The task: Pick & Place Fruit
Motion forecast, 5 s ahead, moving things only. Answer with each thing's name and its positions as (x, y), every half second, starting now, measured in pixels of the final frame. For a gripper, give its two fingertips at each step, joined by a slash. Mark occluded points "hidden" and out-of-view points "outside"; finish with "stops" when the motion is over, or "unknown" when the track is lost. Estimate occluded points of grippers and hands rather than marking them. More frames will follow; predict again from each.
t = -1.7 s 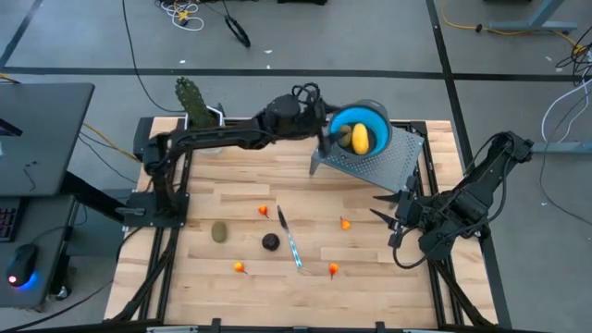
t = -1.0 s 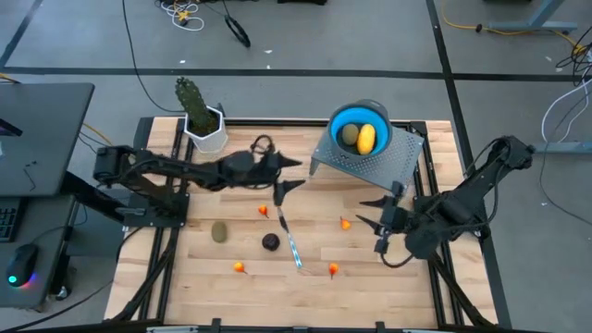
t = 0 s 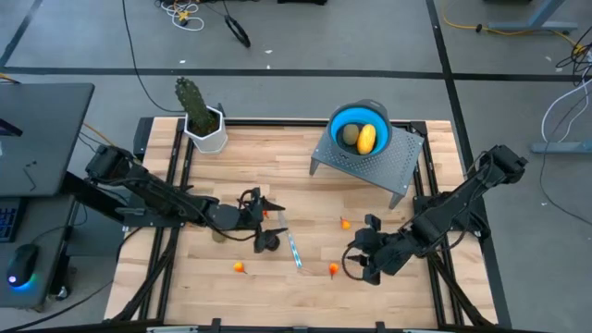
yellow-orange cherry: (345, 224) (345, 224) (345, 224) (345, 224) (345, 224) (345, 224) (345, 224) hidden hidden hidden (348, 174)
robot's left gripper: (285, 209)/(287, 229) (284, 214)/(286, 233) (288, 200)/(290, 220) (291, 192)/(292, 211) (278, 186)/(280, 204) stops
robot's right gripper: (347, 258)/(348, 247) (348, 265)/(349, 254) (349, 259)/(350, 249) (345, 253)/(347, 239) (337, 243)/(341, 229) (340, 241)/(343, 227) (348, 234)/(352, 220) (342, 228)/(348, 215) (343, 228)/(347, 220) (339, 224)/(342, 216) (353, 152)/(360, 146)

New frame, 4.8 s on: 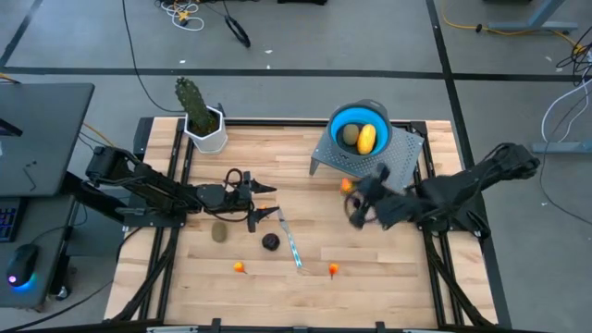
yellow-orange cherry: (346, 185) (352, 158) (358, 130) (352, 149) stops
robot's right gripper: (343, 185)/(347, 177) (352, 138)/(359, 132) (354, 139)/(361, 132) (350, 141)/(362, 130) (340, 153)/(349, 140) (335, 201)/(339, 184) (330, 248)/(330, 230) (322, 283)/(320, 264) (321, 294)/(319, 275) (330, 290)/(327, 272) (333, 281)/(330, 265)

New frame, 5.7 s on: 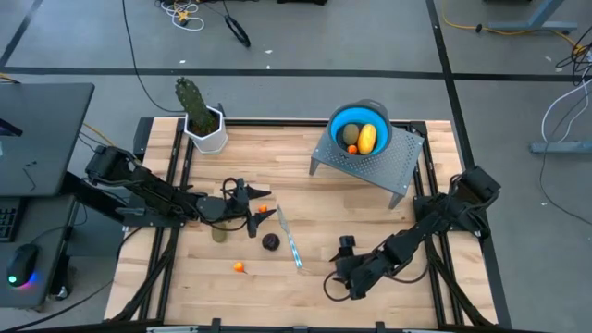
red-orange cherry: hidden (350, 270) (349, 270) (349, 270) (346, 272) (348, 227) (355, 151) (357, 138) (358, 131) (359, 128) (359, 126)
robot's right gripper: (333, 279)/(330, 262) (349, 281)/(347, 264) (349, 277)/(348, 260) (351, 278)/(350, 262) (349, 276)/(349, 266) (340, 238)/(343, 230) (350, 151)/(357, 145) (357, 133)/(363, 127) (355, 133)/(367, 122) (346, 143)/(358, 131) (330, 204)/(334, 189)

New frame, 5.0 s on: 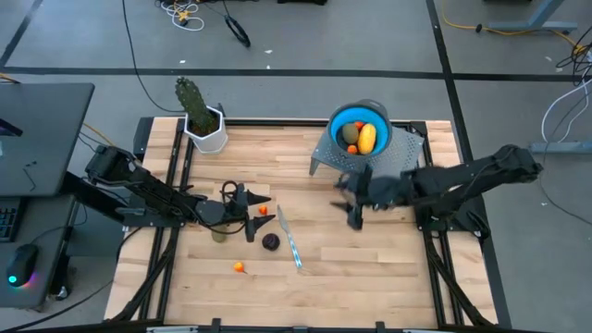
robot's left gripper: (271, 199)/(276, 215) (269, 210)/(272, 225) (266, 209)/(270, 225) (270, 211)/(274, 227) (268, 210)/(273, 227) (262, 216)/(267, 233) (262, 215)/(268, 232) (264, 212)/(271, 229) (262, 206)/(269, 224) stops
robot's right gripper: (330, 204)/(334, 189) (311, 240)/(313, 223) (292, 228)/(294, 210) (296, 235)/(297, 217) (297, 237)/(298, 220) (294, 240)/(295, 223) (287, 235)/(289, 219) (278, 239)/(279, 223) (270, 247)/(269, 229) stops

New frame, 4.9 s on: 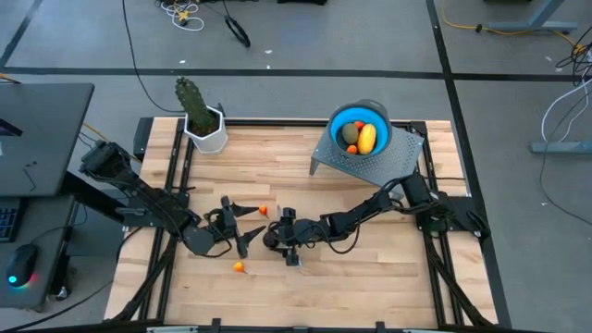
dark round fruit: (271, 240) (271, 239) (301, 201) (326, 168) (342, 141) (355, 120) stops
robot's right gripper: (269, 248)/(268, 230) (269, 247)/(269, 231) (290, 220)/(292, 203) (330, 159)/(339, 142) (353, 119)/(366, 106) (352, 121)/(369, 106) (336, 143)/(349, 124) (317, 206)/(323, 183) (304, 228)/(308, 205) (296, 225)/(302, 202) (297, 240)/(301, 217)

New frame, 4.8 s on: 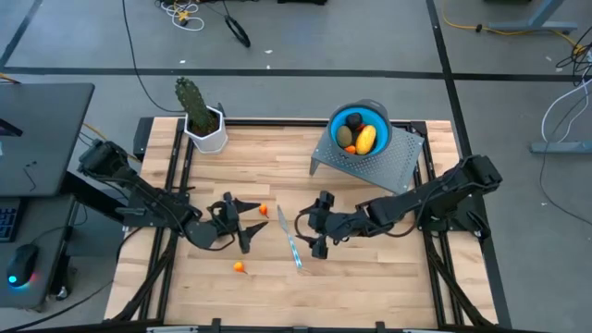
robot's left gripper: (261, 205)/(268, 222) (263, 211)/(269, 228) (260, 218)/(265, 234) (259, 215)/(265, 232) (260, 208)/(268, 224) (257, 222)/(261, 236) (227, 212)/(238, 224) (216, 207)/(229, 218) (212, 207)/(227, 219) (213, 206)/(227, 218) (222, 204)/(236, 218)

